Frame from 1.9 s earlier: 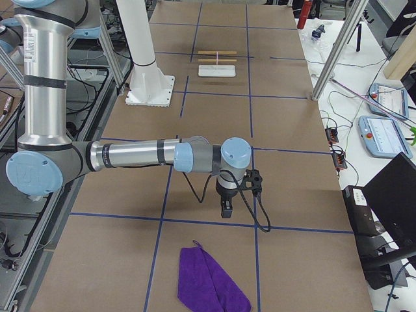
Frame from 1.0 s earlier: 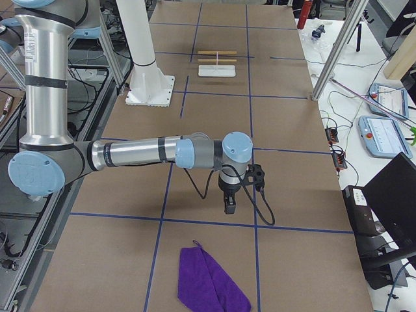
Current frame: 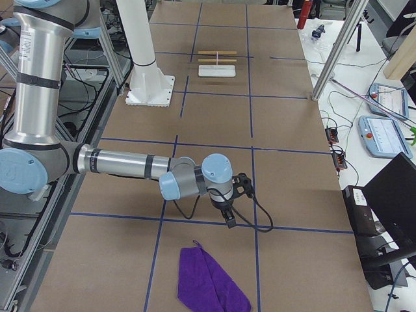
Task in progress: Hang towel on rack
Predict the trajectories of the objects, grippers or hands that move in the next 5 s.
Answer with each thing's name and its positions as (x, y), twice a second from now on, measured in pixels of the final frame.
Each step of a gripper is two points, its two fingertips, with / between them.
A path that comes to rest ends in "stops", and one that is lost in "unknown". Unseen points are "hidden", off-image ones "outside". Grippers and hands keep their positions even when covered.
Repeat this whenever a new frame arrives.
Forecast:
purple towel: (208, 286) (208, 286) (208, 286) (208, 286) (210, 285) (221, 257) (233, 212) (241, 154) (242, 112) (238, 91) (235, 84)
robot's left gripper: outside outside outside outside outside outside outside outside (256, 7)/(253, 10) (249, 34)/(252, 33) (242, 50)/(248, 50)
robot's right gripper: (221, 203)/(230, 223) (209, 235)/(217, 255) (194, 245)/(202, 263) (191, 250)/(196, 260) (195, 254)/(196, 255) (211, 231)/(212, 232) (237, 189)/(238, 189) (250, 127)/(250, 127) (244, 89)/(244, 89) (240, 68)/(241, 68) (235, 60)/(235, 60)

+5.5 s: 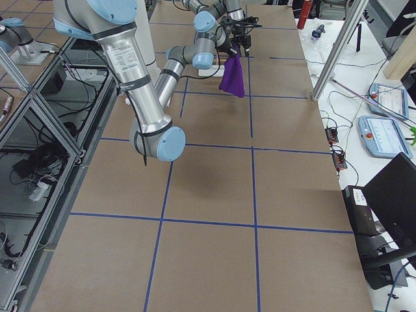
purple towel: (233, 76) (232, 74) (231, 71) (230, 69) (231, 69) (229, 70) (227, 72) (225, 72) (223, 66) (222, 60) (223, 59)
robot's left gripper: (239, 58)/(246, 58) (235, 64)/(242, 65) (234, 66)/(241, 67) (235, 69)/(237, 69) (236, 68)/(236, 68) (236, 67)/(236, 67) (234, 61)/(234, 61) (229, 53)/(229, 53) (225, 48)/(225, 48) (225, 43)/(225, 43) (226, 43)/(226, 43)
robot's right gripper: (232, 56)/(233, 56) (231, 52)/(232, 52) (230, 50)/(231, 50) (230, 49)/(231, 49) (230, 50)/(231, 50) (225, 49)/(232, 54) (221, 58)/(232, 69) (231, 87)/(239, 98) (235, 121)/(244, 134) (234, 156)/(240, 172) (233, 175)/(236, 193)

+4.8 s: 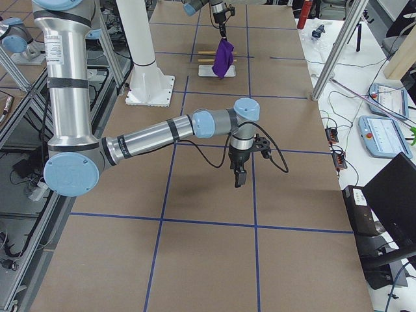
robot's left gripper: (225, 43)/(225, 43) (229, 38)/(228, 40) (236, 17)/(233, 23) (237, 0)/(234, 7) outside/(230, 2) outside/(228, 0) stops
robot's right gripper: (233, 169)/(238, 186) (232, 182)/(235, 201) (226, 205)/(229, 227) (219, 214)/(220, 238) (225, 208)/(224, 232) (227, 206)/(226, 229) (229, 204)/(228, 227) (230, 202)/(229, 226) (230, 202)/(229, 225) (231, 201)/(231, 224) (232, 200)/(231, 222)

